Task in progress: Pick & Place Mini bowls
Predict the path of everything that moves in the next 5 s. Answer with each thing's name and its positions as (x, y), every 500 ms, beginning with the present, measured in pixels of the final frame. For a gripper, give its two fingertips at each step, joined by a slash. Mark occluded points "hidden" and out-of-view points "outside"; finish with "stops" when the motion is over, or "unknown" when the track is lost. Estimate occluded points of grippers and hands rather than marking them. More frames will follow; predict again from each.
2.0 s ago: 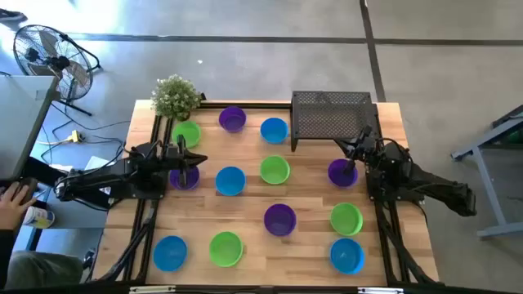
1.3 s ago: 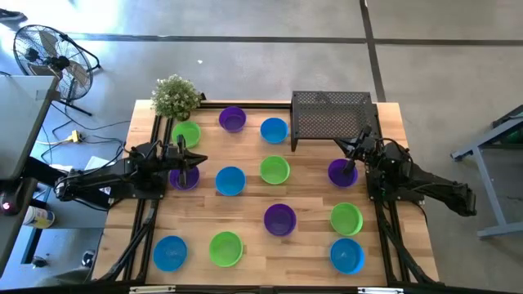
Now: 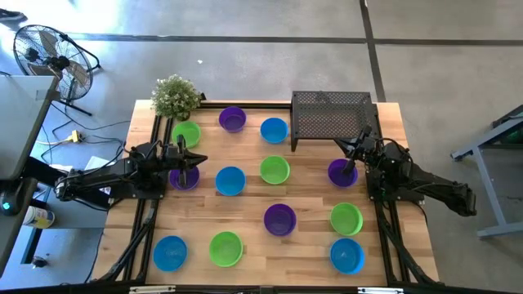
green mini bowl: (275, 170) (275, 170) (275, 170) (275, 170) (275, 170) (275, 170) (275, 170) (275, 170) (273, 168) (274, 159) (276, 145)
robot's right gripper: (334, 139)/(334, 139) (334, 139)/(334, 139) (334, 138)/(334, 138) (341, 133)/(341, 133) (331, 136)/(331, 136) (312, 151)/(313, 148) (290, 177)/(291, 169) (281, 183)/(279, 175) (279, 182)/(277, 176) (271, 176)/(271, 176) (263, 169)/(263, 169)

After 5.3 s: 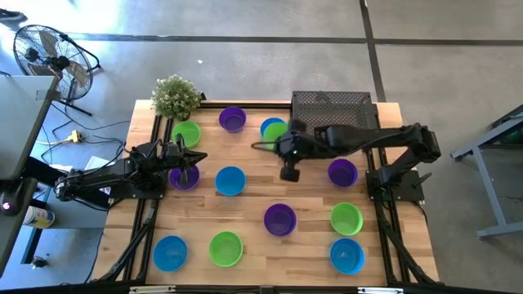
green mini bowl: (278, 136) (307, 121) (337, 106) (355, 96) stops
robot's right gripper: (279, 149)/(280, 148) (325, 119)/(325, 118) (343, 105)/(343, 105) (346, 100)/(346, 100) (344, 101)/(347, 98) (317, 99)/(318, 97) (304, 106)/(305, 105) (306, 109)/(306, 108) (302, 107)/(302, 106) (295, 119)/(296, 118) (285, 128)/(285, 127)

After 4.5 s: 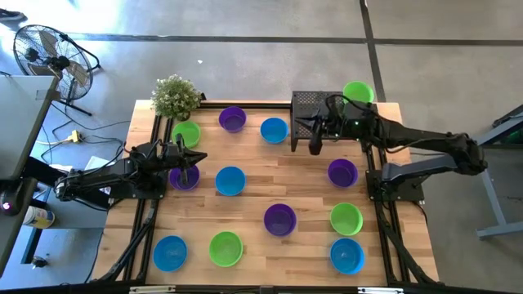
blue mini bowl: (230, 181) (230, 181) (230, 181) (230, 181) (230, 181) (232, 182) (247, 180) (261, 178) stops
robot's left gripper: (207, 155)/(207, 155) (207, 159)/(207, 159) (213, 166)/(213, 166) (222, 165)/(222, 167) (227, 163)/(228, 169) (231, 172)/(231, 173) (249, 166)/(249, 166) (262, 167)/(262, 167) (262, 160)/(262, 164) (248, 160)/(248, 160) (234, 164)/(234, 164)
robot's right gripper: (295, 119)/(296, 118) (285, 128)/(285, 127) (276, 136)/(276, 135) (272, 147)/(272, 146) (273, 154)/(273, 153) (274, 156)/(274, 155) (284, 169)/(284, 168) (285, 184)/(285, 183) (287, 174)/(287, 172) (279, 166)/(281, 161) (265, 165)/(266, 160)

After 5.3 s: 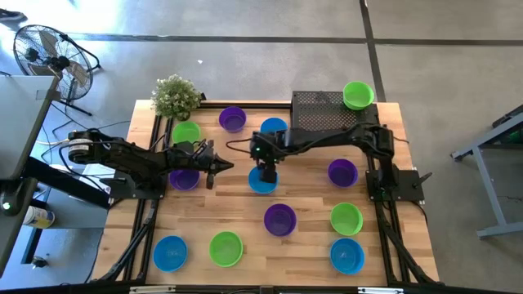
blue mini bowl: (263, 179) (263, 180) (263, 183) (263, 184) (263, 184) (263, 184) (263, 184) (263, 186) (265, 175) (290, 109) (305, 101)
robot's right gripper: (261, 167)/(262, 158) (261, 169)/(262, 164) (263, 169)/(263, 169) (278, 143)/(278, 143) (295, 110)/(295, 110) (266, 157)/(267, 151) (261, 172)/(262, 166) (261, 176)/(261, 176) (266, 162)/(266, 162) (294, 98)/(295, 98) (322, 86)/(322, 86)

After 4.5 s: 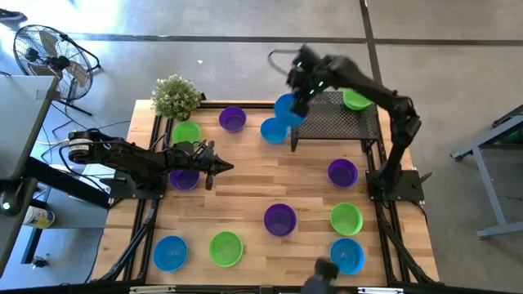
blue mini bowl: (290, 109) (305, 101) (320, 93) stops
robot's right gripper: (294, 98)/(295, 98) (322, 86)/(322, 86) (324, 84)/(324, 84) (324, 83)/(324, 83) (321, 83)/(322, 83) (322, 84)/(323, 83) (324, 88)/(325, 87) (327, 83)/(329, 81) (298, 86)/(298, 86) (275, 111)/(275, 111) (281, 156)/(281, 156)

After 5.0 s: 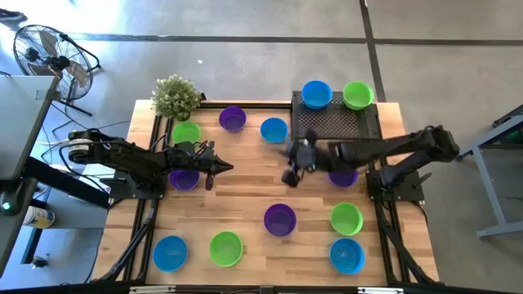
purple mini bowl: (279, 220) (279, 220) (279, 220) (281, 218) (305, 182) (326, 144) (337, 118) stops
robot's right gripper: (281, 156)/(281, 156) (286, 215)/(286, 209) (289, 238)/(287, 230) (287, 234)/(287, 231) (296, 205)/(296, 205) (333, 141)/(333, 140) (333, 132)/(333, 132) (332, 130)/(333, 129) (331, 131)/(333, 126) (298, 147)/(298, 147) (296, 158)/(296, 158)

